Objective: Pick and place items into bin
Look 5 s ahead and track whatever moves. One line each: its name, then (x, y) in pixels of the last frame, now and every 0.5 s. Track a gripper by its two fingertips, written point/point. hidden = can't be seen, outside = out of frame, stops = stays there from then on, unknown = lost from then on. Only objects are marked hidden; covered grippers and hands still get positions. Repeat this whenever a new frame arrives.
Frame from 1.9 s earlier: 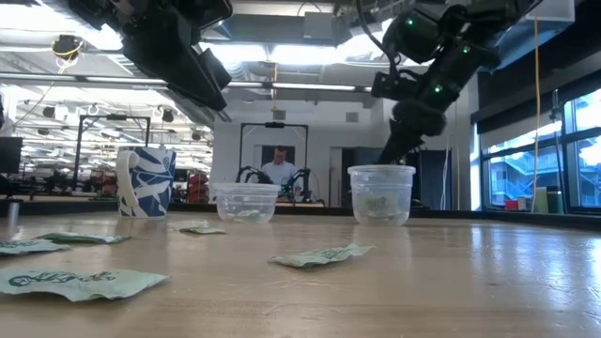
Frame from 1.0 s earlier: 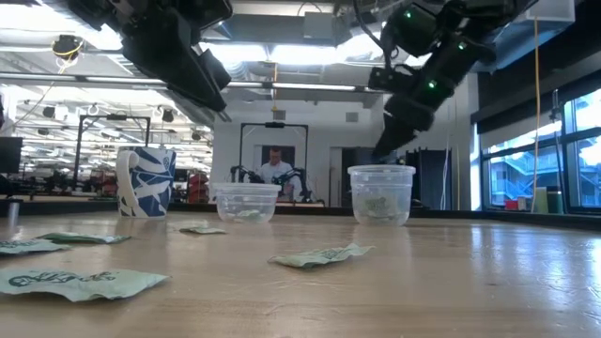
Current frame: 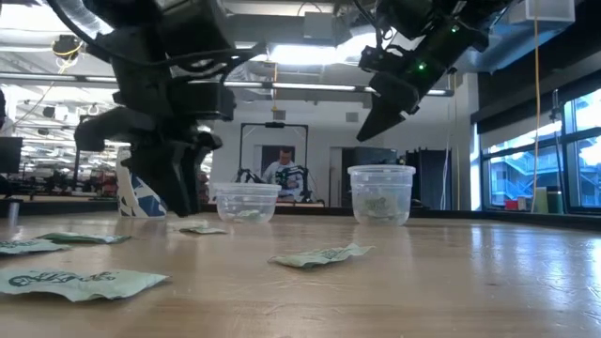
green tea packet: (202, 230) (203, 227) (201, 226) (247, 163) (287, 100) (294, 59) (296, 44) (298, 32) (299, 31) (305, 40) (324, 64)
robot's left gripper: (195, 214)/(186, 216) (191, 237)/(184, 239) (186, 237)/(186, 237) (232, 186)/(232, 186) (284, 91)/(284, 91) (287, 59)/(287, 59) (291, 45)/(291, 45) (297, 34)/(297, 34) (298, 34)/(298, 34) (296, 31)/(300, 37) (280, 30)/(289, 41)
robot's right gripper: (358, 139)/(361, 139) (358, 139)/(361, 139) (357, 137)/(359, 137) (345, 95)/(341, 95) (329, 73)/(330, 75) (315, 41)/(317, 45) (312, 32)/(315, 37) (310, 33)/(314, 39) (311, 35)/(312, 36) (311, 36)/(311, 36) (324, 64)/(324, 64)

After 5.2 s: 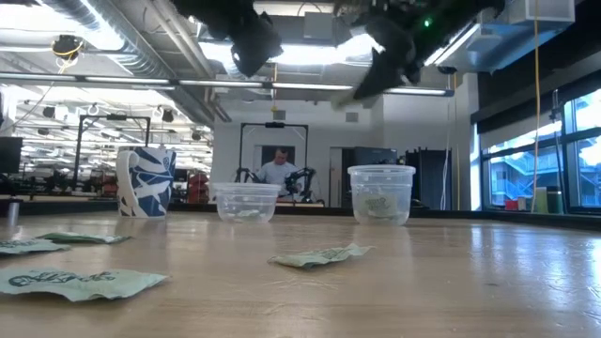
green tea packet: (351, 99) (376, 139) (383, 159) (380, 185) (379, 196) stops
green tea packet: (84, 238) (84, 238) (84, 238) (84, 238) (84, 238) (84, 238) (84, 238) (90, 236) (94, 216) (132, 189) (221, 156)
robot's left gripper: (274, 42)/(282, 52) (295, 95)/(297, 97) (275, 99)/(262, 88) (239, 140)/(226, 131) (138, 196)/(126, 190) (154, 190)/(138, 186) (150, 209)/(131, 208) (133, 246)/(113, 249) (120, 252)/(116, 252) (189, 158)/(189, 158) (263, 130)/(263, 130)
robot's right gripper: (353, 96)/(353, 97) (382, 132)/(382, 132) (386, 157)/(386, 157) (386, 161)/(387, 162) (384, 162)/(389, 164) (384, 162)/(388, 164) (384, 162)/(388, 164) (384, 162)/(388, 164) (384, 162)/(388, 164) (384, 162)/(388, 164) (378, 159)/(383, 161)

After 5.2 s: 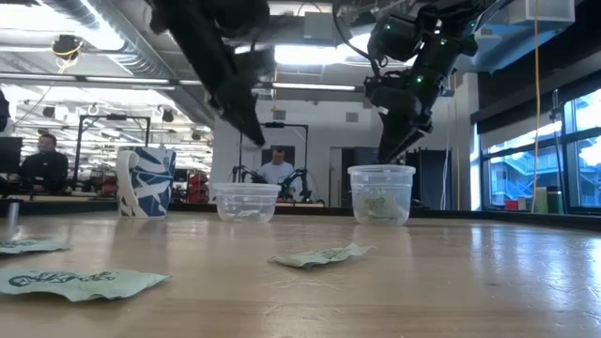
green tea packet: (251, 146) (245, 177) (246, 183) (247, 189) (246, 206) stops
green tea packet: (320, 256) (320, 256) (320, 256) (320, 256) (320, 256) (321, 256) (323, 256) (331, 230) (344, 180) (357, 150) (370, 161)
robot's left gripper: (261, 143)/(261, 143) (251, 174)/(251, 174) (250, 181)/(250, 181) (250, 182)/(250, 182) (250, 180)/(252, 182) (254, 173)/(256, 174) (268, 151)/(271, 152) (277, 140)/(279, 141) (278, 124)/(280, 125) (273, 56)/(273, 53) (244, 57)/(239, 51)
robot's right gripper: (379, 160)/(384, 161) (379, 160)/(384, 161) (371, 155)/(377, 156) (355, 121)/(357, 122) (368, 75)/(359, 82) (367, 123)/(345, 127) (356, 216)/(339, 214) (356, 256)/(344, 253) (356, 251)/(356, 251) (367, 126)/(366, 126) (369, 138)/(369, 138)

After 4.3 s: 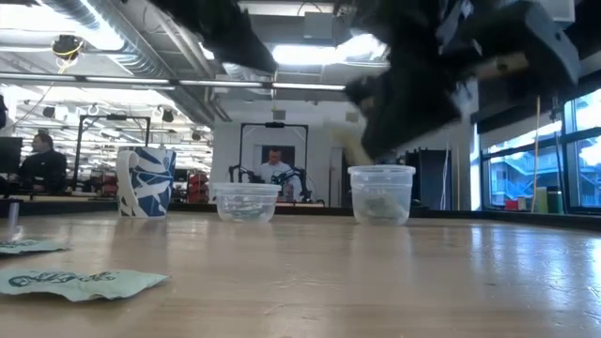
green tea packet: (352, 146) (366, 157) (379, 168) (382, 182) (383, 194) stops
green tea packet: (25, 247) (25, 247) (25, 247) (25, 247) (25, 247) (24, 247) (52, 228) (125, 179) (198, 130) (264, 57) (278, 43)
robot's left gripper: (275, 71)/(276, 68) (258, 55)/(255, 50) (214, 63)/(208, 56) (154, 114)/(144, 108) (107, 159)/(88, 154) (54, 224)/(26, 225) (30, 254)/(11, 257) (25, 221)/(24, 221) (199, 136)/(199, 136) (270, 36)/(270, 36) (272, 42)/(272, 42)
robot's right gripper: (361, 162)/(361, 162) (369, 117)/(369, 117) (382, 168)/(382, 168) (386, 183)/(387, 182) (385, 175)/(387, 171) (375, 152)/(379, 150) (365, 135)/(369, 134) (356, 124)/(359, 124) (332, 72)/(330, 79) (297, 52)/(296, 61) (289, 44)/(290, 53)

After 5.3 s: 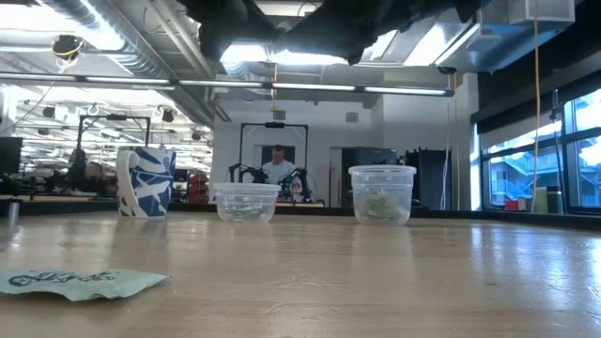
green tea packet: (280, 38) (284, 28) (285, 27) (300, 41) (369, 106) (378, 148) (377, 159) (377, 168) (377, 176) (377, 182) (377, 182)
robot's left gripper: (276, 34)/(276, 34) (285, 25)/(285, 26) (284, 24)/(285, 27) (257, 12)/(263, 23) (250, 27)/(246, 23) (112, 107)/(95, 92) (53, 146)/(36, 136) (21, 154)/(1, 146) outside outside outside
robot's right gripper: (286, 40)/(289, 49) (283, 31)/(286, 40) (285, 36)/(285, 37) (298, 48)/(298, 48) (363, 112)/(363, 112) (371, 151)/(371, 151) (372, 173)/(372, 173) (372, 173)/(373, 173) (372, 173)/(374, 172) (372, 173)/(374, 172) (368, 153)/(370, 153)

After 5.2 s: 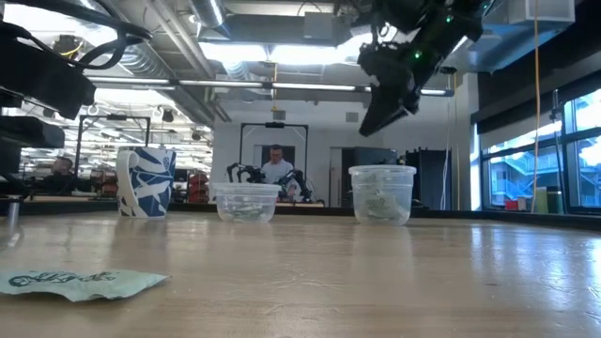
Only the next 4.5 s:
green tea packet: hidden (121, 179) (270, 100) (302, 64) (302, 61) (301, 60) (304, 53) (310, 36) stops
robot's left gripper: outside (101, 190)/(101, 190) (254, 113)/(254, 113) (289, 77)/(289, 77) (285, 75)/(285, 75) (285, 75)/(285, 75) (289, 65)/(290, 65) (297, 52)/(297, 52) stops
robot's right gripper: (361, 134)/(364, 135) (347, 108)/(347, 109) (333, 69)/(332, 72) (326, 55)/(324, 59) (328, 58)/(326, 61) (324, 51)/(322, 56) (322, 40)/(318, 54) (310, 22)/(311, 39) (311, 29)/(311, 34) (311, 31)/(311, 32)

